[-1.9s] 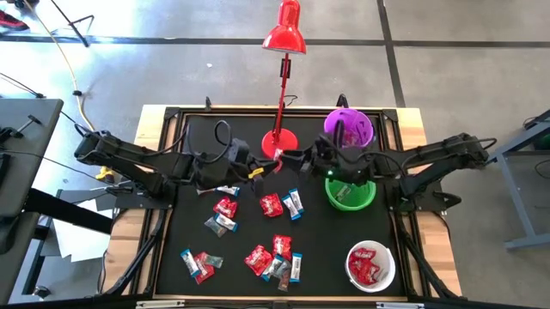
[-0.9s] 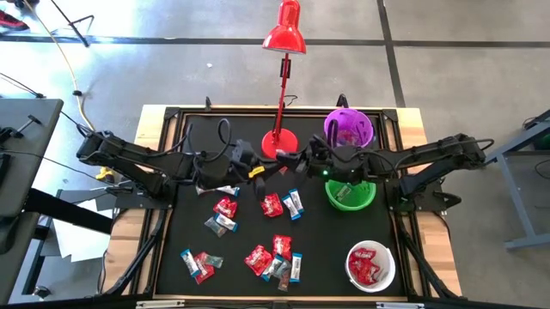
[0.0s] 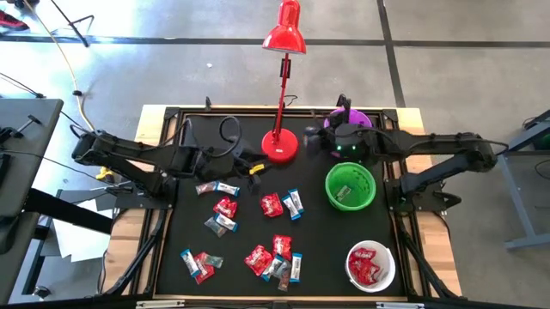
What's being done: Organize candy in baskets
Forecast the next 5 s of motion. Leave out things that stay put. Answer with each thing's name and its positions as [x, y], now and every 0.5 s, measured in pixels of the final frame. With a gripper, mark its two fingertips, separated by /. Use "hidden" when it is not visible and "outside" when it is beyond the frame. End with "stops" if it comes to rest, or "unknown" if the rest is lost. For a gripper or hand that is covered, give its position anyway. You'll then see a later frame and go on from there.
clear-wrapped reddish candy: [307, 142] hidden [345, 136] [344, 137] [344, 137] [344, 137] hidden hidden [344, 137] hidden hidden
blue and white candy bar: [227, 188] [227, 188] [227, 188] [227, 188] [227, 188] [227, 188] [227, 188] [227, 188] [227, 188] [239, 188] [251, 187]
left gripper: [272, 168]/[270, 155] [248, 148]/[243, 130] [238, 117]/[230, 103] [229, 102]/[218, 88] [229, 103]/[218, 89] [209, 163]/[211, 147] [205, 185]/[210, 171] [207, 188]/[210, 176] [208, 191]/[211, 182] [225, 178]/[227, 172] [242, 166]/[243, 162]
right gripper: [307, 144]/[307, 141] [335, 136]/[335, 132] [342, 131]/[344, 128] [343, 127]/[350, 118] [343, 129]/[350, 119] [345, 137]/[341, 124] [334, 156]/[332, 142] [333, 165]/[330, 151] [332, 174]/[329, 160] [324, 170]/[321, 155] [316, 165]/[313, 150]

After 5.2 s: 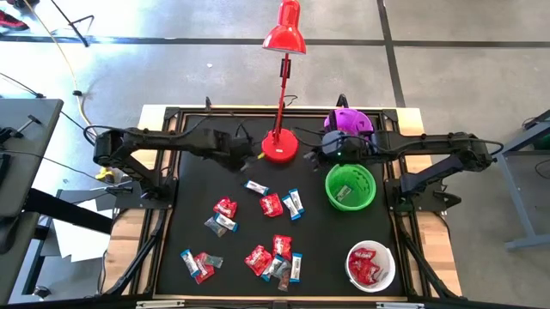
clear-wrapped reddish candy: hidden [279, 133] [282, 130] [286, 126] [287, 125] [288, 126] [290, 126] [316, 130] [337, 134] stops
left gripper: [249, 161]/[250, 158] [270, 142]/[270, 139] [281, 132]/[281, 129] [285, 129]/[285, 125] [286, 128]/[286, 124] [286, 131]/[285, 124] [286, 134]/[284, 123] [279, 117]/[274, 107] [269, 107]/[263, 97] [254, 129]/[251, 115] [243, 155]/[247, 141]
right gripper: [313, 163]/[310, 149] [301, 147]/[298, 132] [293, 139]/[292, 124] [288, 137]/[289, 123] [288, 131]/[289, 125] [289, 129]/[290, 125] [291, 128]/[292, 124] [319, 129]/[320, 126] [342, 132]/[342, 127] [348, 138]/[342, 127] [351, 141]/[344, 129]

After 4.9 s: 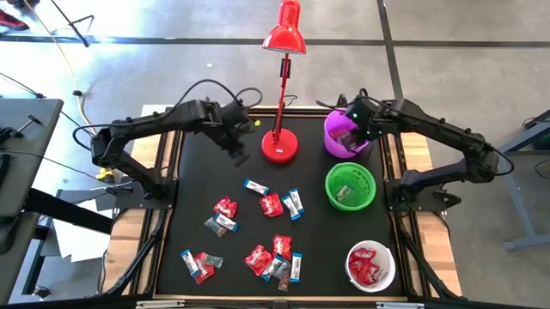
blue and white candy bar: [256, 187] [256, 187] [256, 187] [256, 187] [258, 186] [261, 185] [275, 151] [290, 109] [289, 85] [292, 93] [294, 101]
left gripper: [243, 152]/[247, 137] [241, 167]/[247, 153] [241, 179]/[249, 166] [246, 187]/[253, 174] [251, 190]/[257, 178] [257, 187]/[260, 181] [271, 153]/[272, 149] [287, 112]/[286, 108] [287, 89]/[284, 87] [290, 98]/[288, 95] [293, 106]/[292, 103]
right gripper: [352, 140]/[345, 129] [347, 144]/[341, 131] [343, 154]/[338, 141] [340, 174]/[336, 160] [339, 180]/[335, 167] [336, 179]/[332, 165] [330, 163]/[328, 150] [324, 144]/[323, 130] [321, 121]/[325, 107] [311, 117]/[315, 105] [302, 114]/[305, 104]

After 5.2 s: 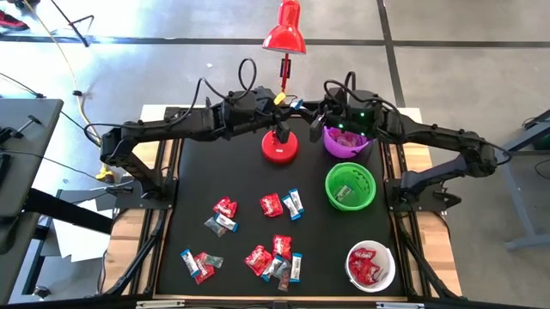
blue and white candy bar: [296, 104] [295, 104] [296, 106] [292, 100] [292, 100] [294, 101] [296, 103] [298, 107] [300, 111] [316, 137] [339, 175]
left gripper: [295, 110]/[293, 106] [296, 112]/[294, 108] [296, 112]/[294, 109] [291, 105]/[290, 101] [292, 106]/[290, 103] [293, 107]/[291, 104] [293, 108]/[291, 104] [293, 111]/[289, 103] [292, 114]/[287, 102] [279, 115]/[273, 102] [263, 117]/[257, 105]
right gripper: [298, 112]/[301, 103] [297, 111]/[300, 103] [297, 112]/[302, 101] [299, 105]/[307, 94] [295, 104]/[301, 94] [293, 105]/[300, 95] [293, 106]/[299, 96] [295, 106]/[300, 99] [298, 107]/[301, 102] [316, 131]/[317, 128] [342, 171]/[340, 167]

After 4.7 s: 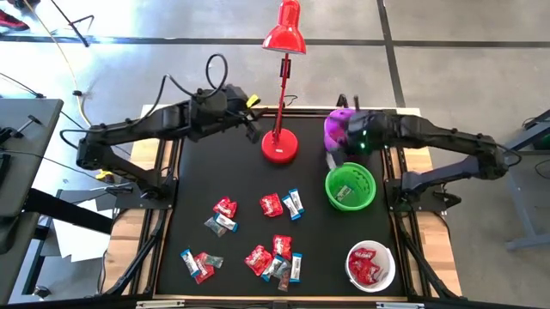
blue and white candy bar: [331, 160] [344, 185] [344, 191] hidden hidden hidden hidden hidden [345, 190] stops
red candy packet: [225, 207] [225, 207] [225, 207] [227, 207] [228, 207] [229, 208] [231, 203] [237, 197] [255, 184] [272, 159] [275, 157]
left gripper: [266, 113]/[260, 102] [260, 119]/[254, 107] [236, 174]/[239, 159] [233, 187]/[236, 173] [229, 201]/[233, 186] [225, 214]/[230, 200] [228, 207]/[231, 199] [234, 199]/[236, 195] [253, 186]/[253, 182] [270, 163]/[270, 159] [274, 159]/[273, 155]
right gripper: [333, 155]/[333, 152] [347, 181]/[345, 178] [351, 188]/[345, 178] [344, 191]/[339, 179] [338, 194]/[333, 181] [332, 197]/[327, 183] [330, 195]/[326, 182] [327, 193]/[323, 179] [315, 182]/[311, 168] [283, 168]/[285, 155] [279, 161]/[280, 151]

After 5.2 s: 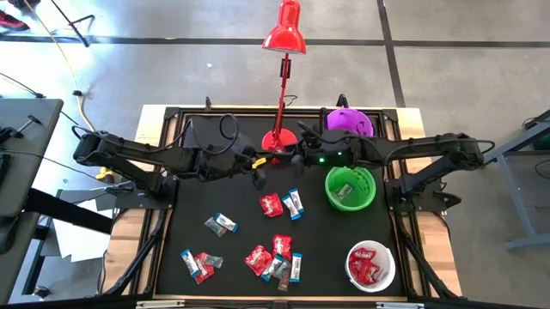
red candy packet: [276, 156] [276, 158] [279, 161] [331, 213] [364, 259] [362, 267] stops
left gripper: [275, 157]/[274, 154] [275, 160]/[273, 154] [264, 172]/[266, 159] [255, 175]/[258, 162] [252, 176]/[254, 163] [247, 181]/[250, 167] [253, 195]/[258, 181] [265, 208]/[271, 194] [270, 210]/[275, 200] [272, 206]/[275, 202] [273, 205]/[276, 200]
right gripper: [277, 159]/[278, 150] [272, 156]/[273, 153] [278, 157]/[278, 154] [332, 208]/[330, 205] [365, 255]/[361, 253] [367, 265]/[357, 261] [367, 257]/[355, 251] [368, 248]/[355, 241] stops

